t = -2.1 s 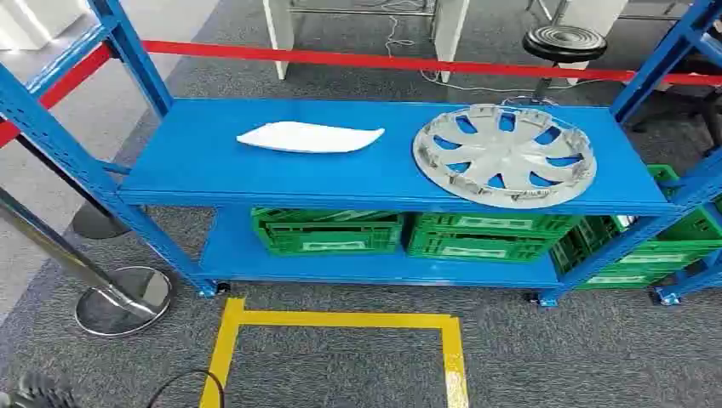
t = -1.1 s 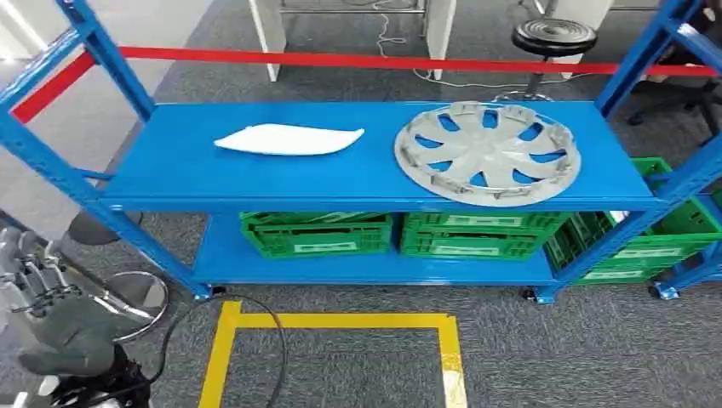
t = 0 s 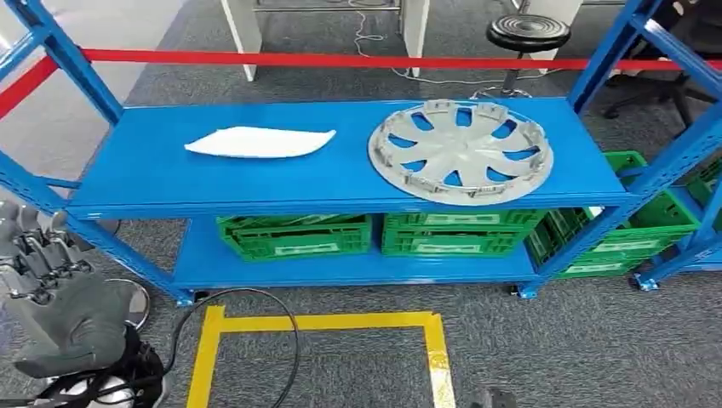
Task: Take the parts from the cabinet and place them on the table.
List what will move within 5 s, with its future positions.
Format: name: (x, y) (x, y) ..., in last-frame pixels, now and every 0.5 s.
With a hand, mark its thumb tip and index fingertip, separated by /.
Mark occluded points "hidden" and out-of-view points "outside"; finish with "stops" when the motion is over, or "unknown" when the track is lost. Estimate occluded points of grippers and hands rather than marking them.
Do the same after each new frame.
white curved mirror cover: (259, 142) (270, 142) (263, 145) (252, 152) (254, 163) (256, 175) (253, 181) (249, 186) (245, 192) stops
left robot hand: (17, 364)/(9, 204) (21, 362)/(12, 204) (33, 358)/(27, 202) (44, 356)/(42, 199) (48, 354)/(45, 198) (52, 353)/(48, 197) (133, 324)/(134, 191) (232, 288)/(241, 182) (332, 252)/(349, 174) (346, 245)/(365, 180) (331, 235)/(347, 173)

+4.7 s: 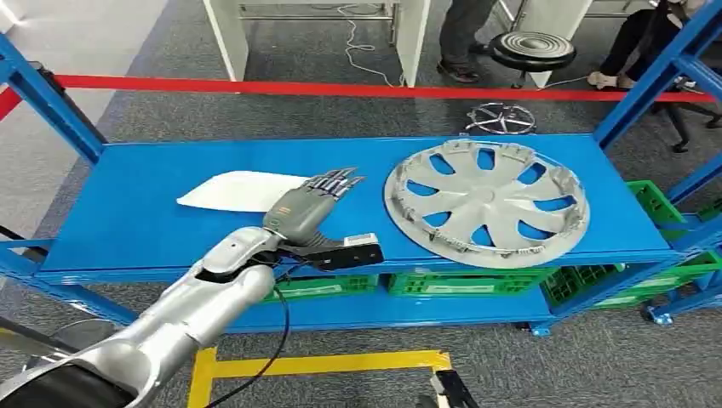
white curved mirror cover: (258, 192) (239, 194) (250, 193) (251, 194) (246, 194) (238, 182) (207, 160) (175, 137) (90, 184) (68, 211) (65, 216)
left robot hand: (347, 240)/(364, 177) (320, 231)/(335, 170) (279, 225)/(291, 173) (240, 223)/(252, 178) (214, 222)/(229, 190) (207, 215)/(212, 200) (207, 209)/(191, 200) (207, 203)/(169, 200) (138, 249)/(101, 240) (111, 276)/(76, 265) (103, 281)/(70, 270)

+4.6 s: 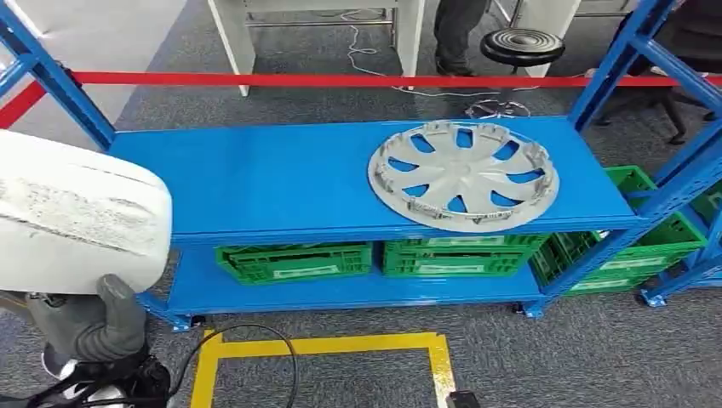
white curved mirror cover: (68, 214) (64, 216) (61, 218) (60, 217) (57, 217) (56, 216) (55, 219) (57, 221) (47, 225) (34, 231) (40, 239)
left robot hand: (108, 280)/(74, 268) (102, 282)/(68, 271) (95, 284)/(62, 273) (92, 284)/(59, 274) (86, 284)/(54, 274) (84, 283)/(52, 272) (85, 285)/(53, 275) (89, 287)/(56, 277) (80, 289)/(46, 280) (68, 291)/(34, 283) (80, 299)/(44, 291)

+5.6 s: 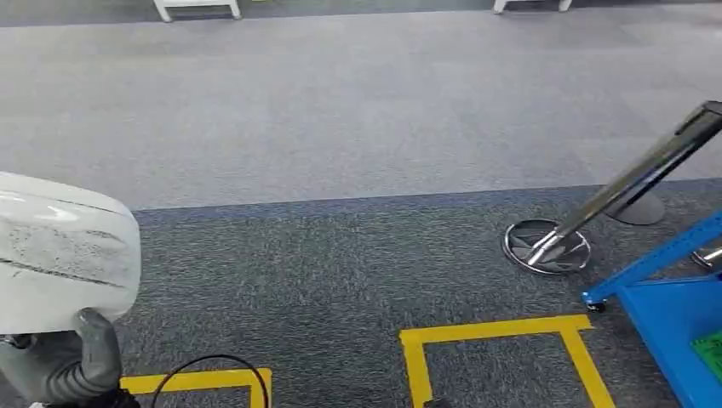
white curved mirror cover: (45, 251) (51, 251) (52, 252) (49, 247) (39, 241) (34, 241) (29, 240) (32, 234) (25, 239) (30, 236) (27, 242)
left robot hand: (86, 313)/(50, 304) (96, 312)/(59, 302) (99, 313)/(60, 303) (93, 307)/(56, 298) (82, 300)/(46, 293) (77, 297)/(42, 290) (72, 294)/(37, 287) (73, 289)/(38, 282) (64, 292)/(30, 285) (72, 289)/(37, 282) (68, 294)/(34, 287)

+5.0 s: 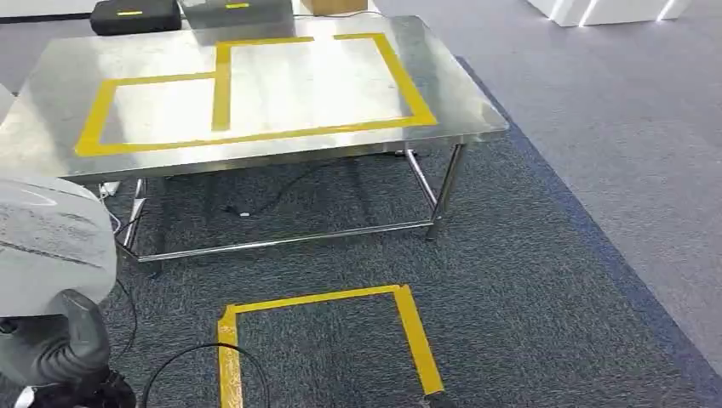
white curved mirror cover: (27, 242) (31, 238) (29, 240) (24, 241) (7, 221) (18, 141) (51, 123) (84, 105) (116, 120) (146, 182) (169, 214)
left robot hand: (68, 294)/(34, 287) (74, 291)/(39, 284) (72, 293)/(37, 286) (70, 293)/(33, 286) (46, 275)/(14, 264) (17, 219)/(6, 198) (45, 194)/(37, 174) (73, 169)/(67, 150) (118, 167)/(101, 135) (187, 197)/(139, 133) (218, 265)/(159, 160)

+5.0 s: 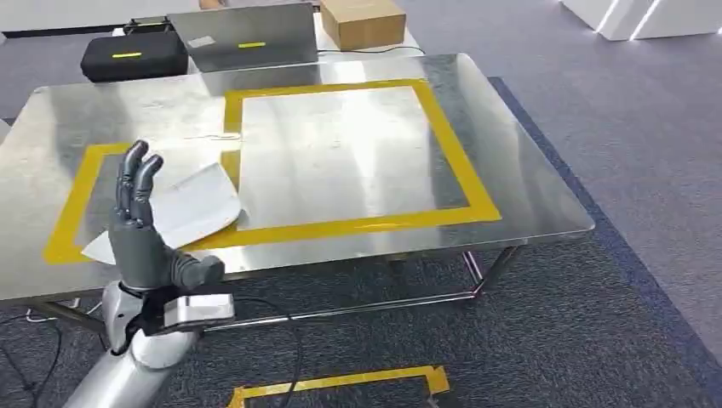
white curved mirror cover: (169, 214) (190, 188) (175, 171) (196, 153) (193, 133) (205, 113) (128, 111) (72, 117) (1, 147) hidden hidden
left robot hand: (218, 265)/(159, 160) (152, 312)/(150, 216) (152, 322)/(117, 290) outside outside outside outside outside outside outside outside

